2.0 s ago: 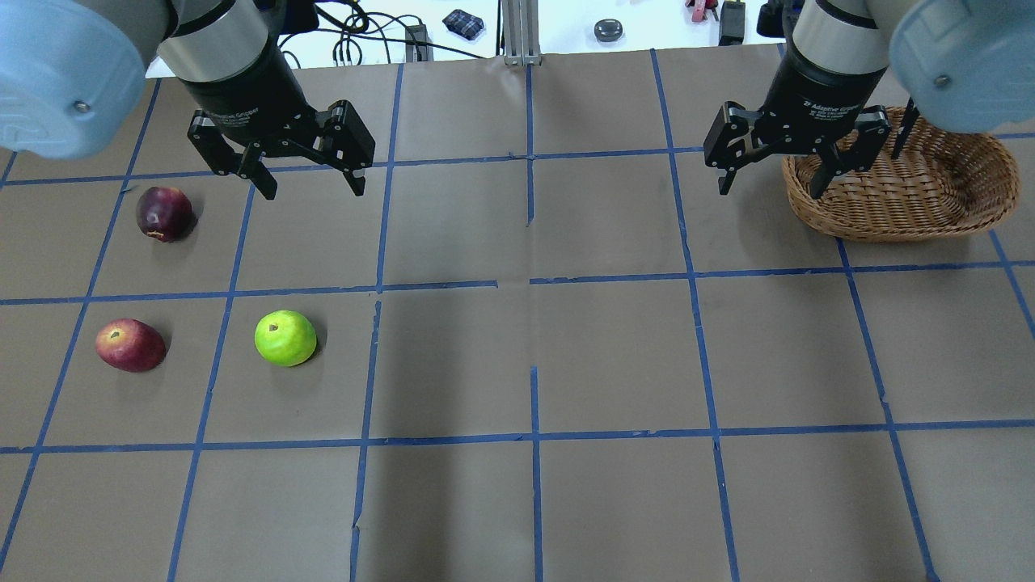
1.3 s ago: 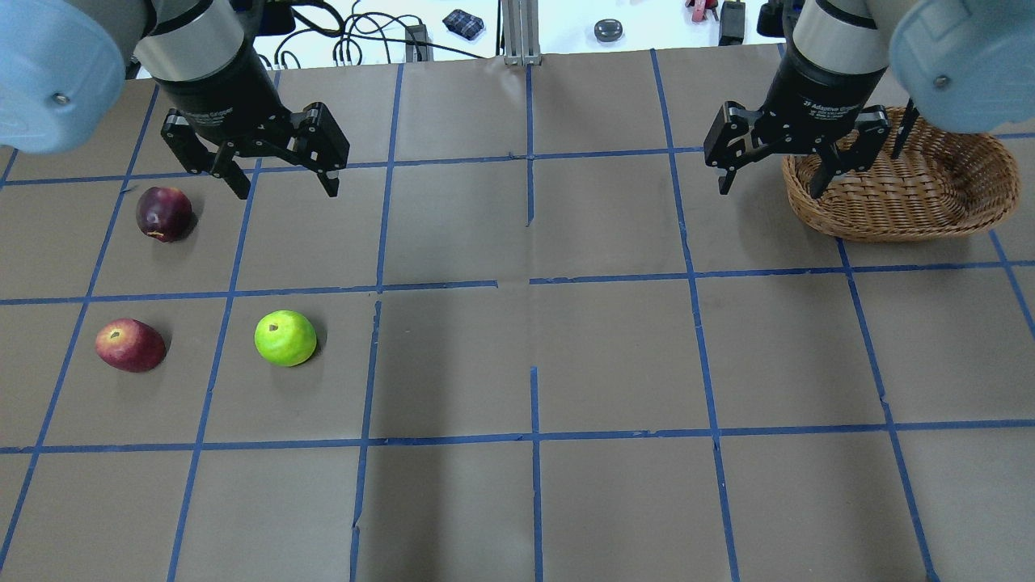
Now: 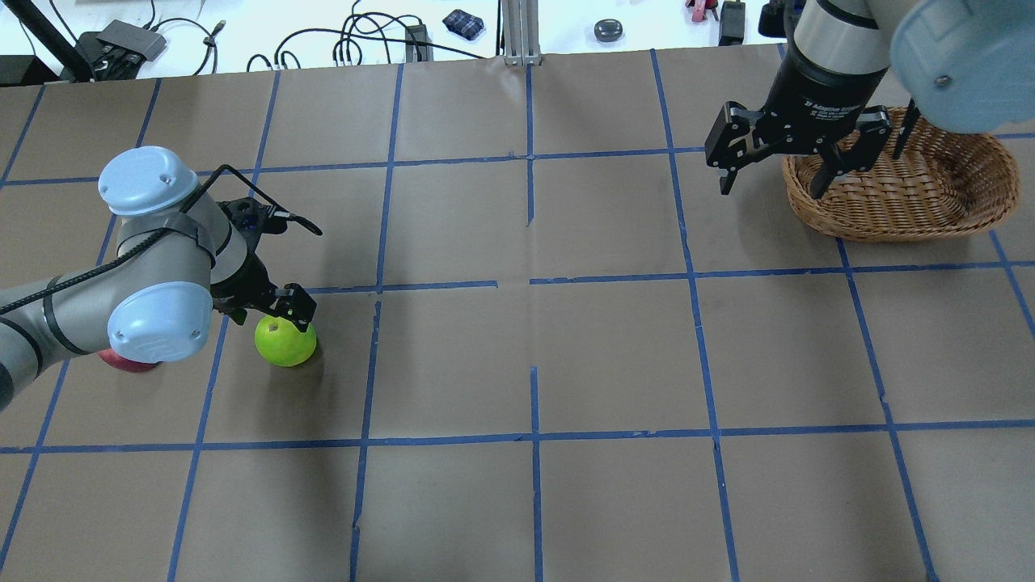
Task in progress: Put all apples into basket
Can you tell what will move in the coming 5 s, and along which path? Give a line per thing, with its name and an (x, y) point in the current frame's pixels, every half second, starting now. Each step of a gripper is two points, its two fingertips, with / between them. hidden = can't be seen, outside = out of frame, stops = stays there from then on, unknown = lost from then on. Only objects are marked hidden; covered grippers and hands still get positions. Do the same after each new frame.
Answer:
green apple: (285, 338) (285, 338) (290, 326) (347, 310) (426, 296) (505, 282) (521, 280) stops
robot's left gripper: (248, 320)/(305, 326) (259, 335)/(312, 340) (268, 324)/(317, 324) (358, 276)/(409, 265) (484, 277)/(530, 256) (492, 282)/(544, 257) (393, 250)/(454, 237) (216, 254)/(280, 260) (111, 283)/(168, 297) (96, 311)/(145, 327) (111, 335)/(158, 350)
robot's right gripper: (727, 189)/(810, 193) (727, 190)/(810, 194) (729, 190)/(813, 194) (756, 182)/(840, 189) (762, 169)/(843, 178) (753, 179)/(830, 188) (727, 186)/(802, 196) (603, 222)/(672, 231) (510, 263)/(572, 270) (496, 273)/(555, 279) (487, 284)/(543, 290)

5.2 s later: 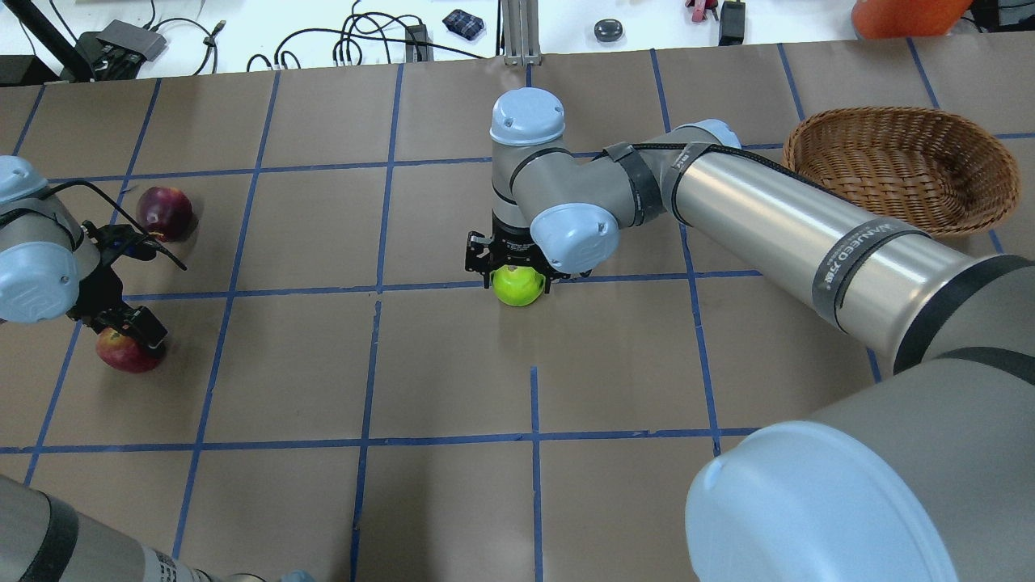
green apple: (517, 280) (569, 240) (668, 188) (840, 157) (952, 155) (959, 165) (964, 173) stops
red apple: (131, 344) (145, 319) (184, 286) (326, 262) (452, 258) (486, 267) (513, 275) stops
robot's left gripper: (113, 338)/(159, 352) (117, 334)/(157, 344) (166, 283)/(213, 285) (299, 263)/(348, 254) (449, 269)/(491, 249) (489, 285)/(532, 260) (436, 252)/(488, 226) (266, 220)/(326, 207) (148, 187)/(207, 188) (126, 191)/(177, 203) (137, 200)/(184, 213)
robot's right gripper: (490, 284)/(546, 289) (510, 262)/(560, 266) (635, 185)/(692, 198) (840, 142)/(904, 149) (928, 160)/(989, 159) (933, 176)/(990, 174) (937, 179)/(1003, 176) (933, 154)/(1004, 149) (788, 150)/(859, 146) (594, 202)/(658, 214) (514, 256)/(574, 270)

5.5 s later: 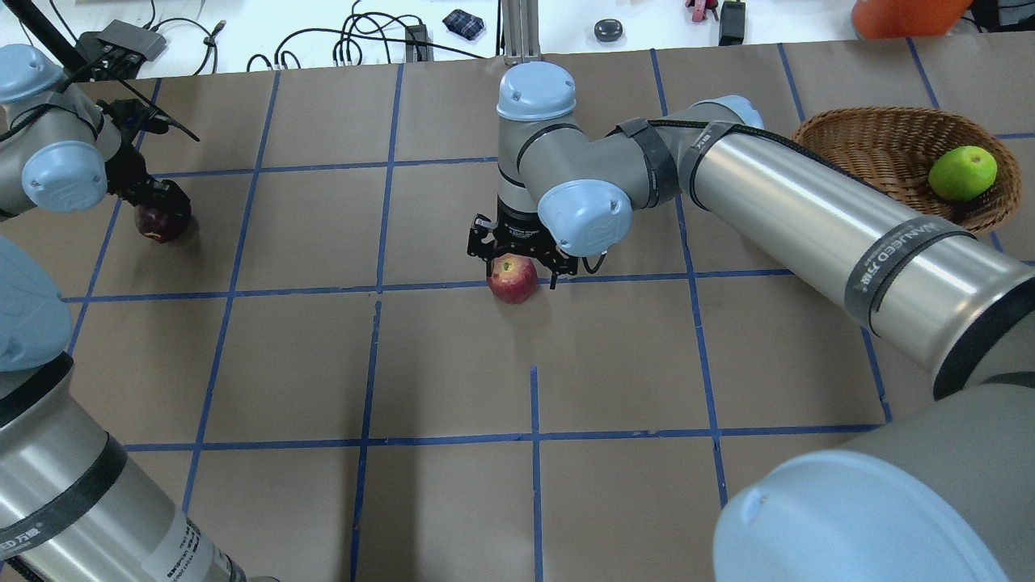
red apple: (513, 275) (513, 275) (517, 271) (568, 238) (736, 186) (893, 158) (915, 164) (907, 173) stops
dark purple-red apple: (163, 213) (197, 235) (268, 256) (372, 266) (481, 278) (542, 285) stops
robot's left gripper: (146, 208)/(185, 218) (174, 233)/(215, 238) (244, 251)/(289, 250) (345, 265)/(393, 259) (477, 284)/(521, 266) (514, 290)/(562, 268) (497, 278)/(555, 254) (404, 235)/(481, 226) (298, 222)/(381, 222) (254, 223)/(336, 220) (250, 218)/(333, 213)
robot's right gripper: (494, 272)/(551, 284) (484, 274)/(540, 287) (487, 280)/(541, 294) (530, 244)/(575, 257) (717, 175)/(772, 184) (873, 160)/(930, 160) (892, 167)/(944, 164) (884, 179)/(934, 177) (883, 186)/(934, 184) (863, 158)/(931, 155) (662, 155)/(727, 166)

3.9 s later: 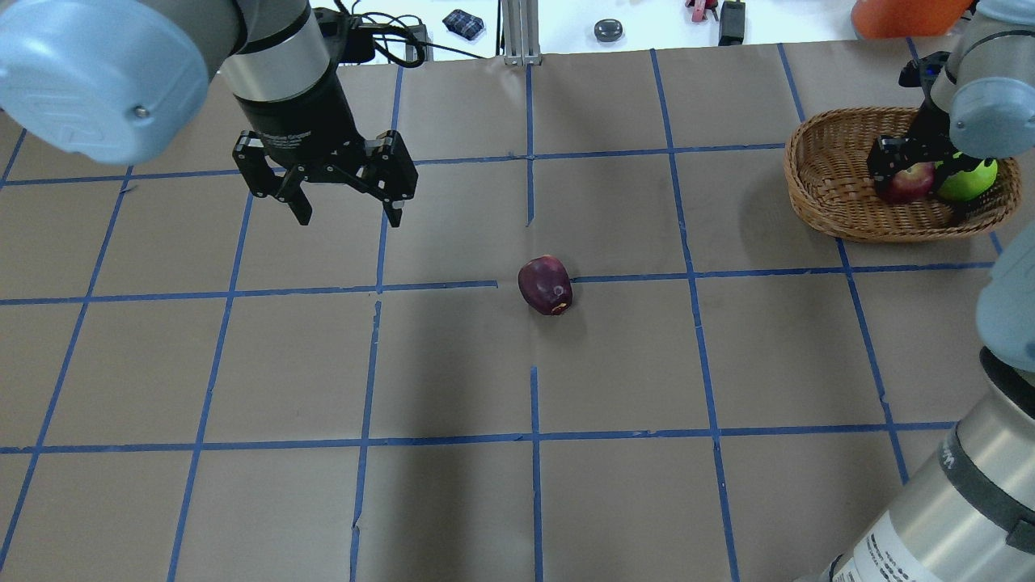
dark purple-red apple: (545, 285) (545, 285) (545, 285) (545, 285) (545, 285) (545, 285) (545, 285) (545, 285) (545, 285) (558, 260) (605, 221)
robot's left gripper: (314, 220)/(396, 220) (257, 223)/(339, 220) (251, 219)/(333, 215) (249, 212)/(331, 208) stops
robot's right gripper: (882, 186)/(932, 184) (881, 165)/(947, 162) (702, 149)/(769, 158) (560, 181)/(622, 187) (533, 228)/(593, 227) (524, 255)/(582, 250) (521, 273)/(577, 266) (514, 288)/(569, 281) (516, 286)/(569, 280) (529, 260)/(575, 258) (627, 187)/(678, 192)

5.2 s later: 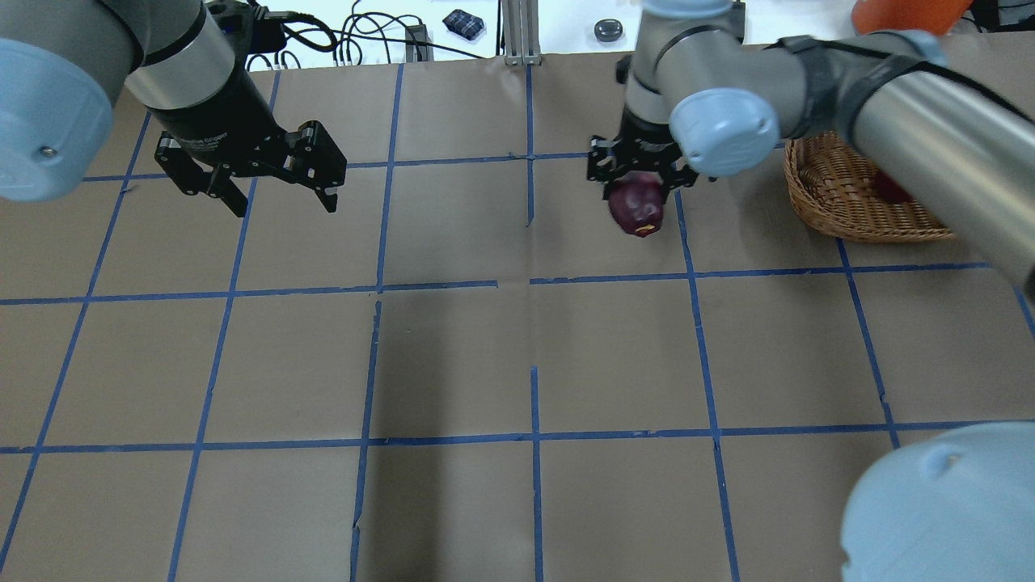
dark purple-red apple: (636, 204) (771, 186) (864, 176) stops
robot's right gripper: (696, 164)/(749, 171) (818, 157)/(871, 158) (835, 169)/(884, 168) (829, 168)/(886, 166) (837, 147)/(900, 144) (764, 151)/(838, 149) (763, 183)/(849, 179) (759, 180)/(845, 177) (747, 189)/(835, 184) (737, 195)/(825, 187) (741, 199)/(831, 195)

